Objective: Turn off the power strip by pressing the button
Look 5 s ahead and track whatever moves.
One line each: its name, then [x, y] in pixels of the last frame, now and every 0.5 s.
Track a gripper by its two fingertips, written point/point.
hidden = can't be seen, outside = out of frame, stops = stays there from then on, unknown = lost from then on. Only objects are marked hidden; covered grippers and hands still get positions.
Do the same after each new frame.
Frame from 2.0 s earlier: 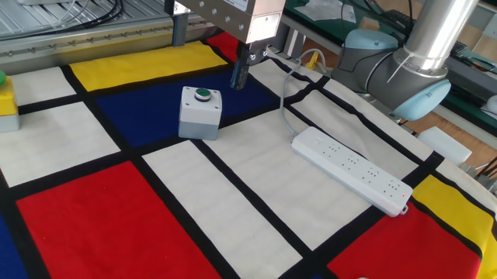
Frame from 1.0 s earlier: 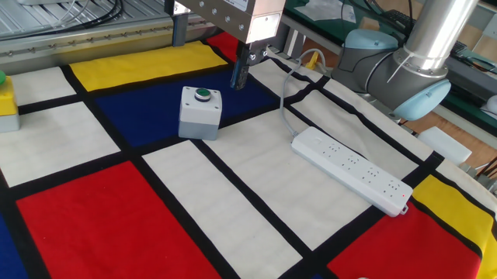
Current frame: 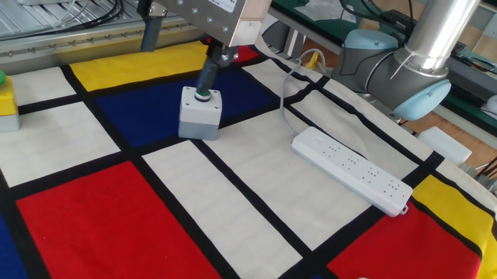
gripper: [178, 67]/[173, 64] [174, 67]/[170, 64] [176, 68]/[172, 65] [185, 70]/[181, 67] [208, 71]/[204, 69] [216, 77]/[212, 74] [209, 78]/[205, 75] [205, 80]/[201, 78] [202, 79]/[198, 76] [192, 84]/[188, 82] [192, 90]/[187, 88]

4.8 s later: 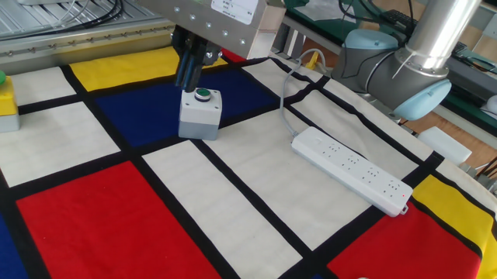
gripper: [187, 85]/[182, 82] [205, 97]/[201, 94] [233, 107]/[229, 105] [255, 114]/[252, 112] [249, 118]/[246, 116] [245, 125]/[242, 123] [266, 134]/[243, 121] [295, 144]/[264, 127] [306, 137]/[278, 120] [314, 134]/[287, 116] [314, 138]/[289, 120]

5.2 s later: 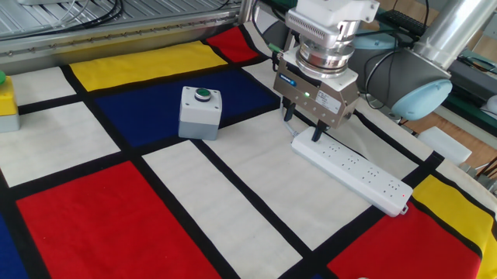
gripper: [315, 139]/[289, 121] [316, 139]/[291, 121] [317, 138]/[292, 121] [316, 139]/[291, 121] [316, 140]/[291, 122] [316, 140]/[291, 122] [316, 140]/[291, 122] [315, 138]/[290, 120] [315, 130]/[289, 112] [306, 123]/[277, 105] [264, 132]/[254, 126]

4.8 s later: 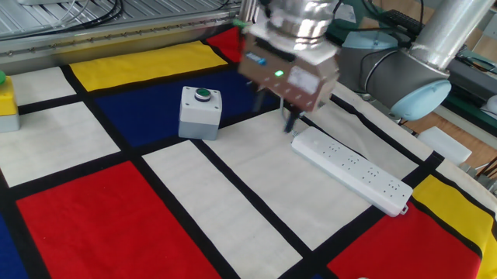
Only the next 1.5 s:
gripper: [288, 128]/[260, 111] [245, 143]/[235, 135] [233, 139]/[230, 137] [227, 134]/[224, 132]

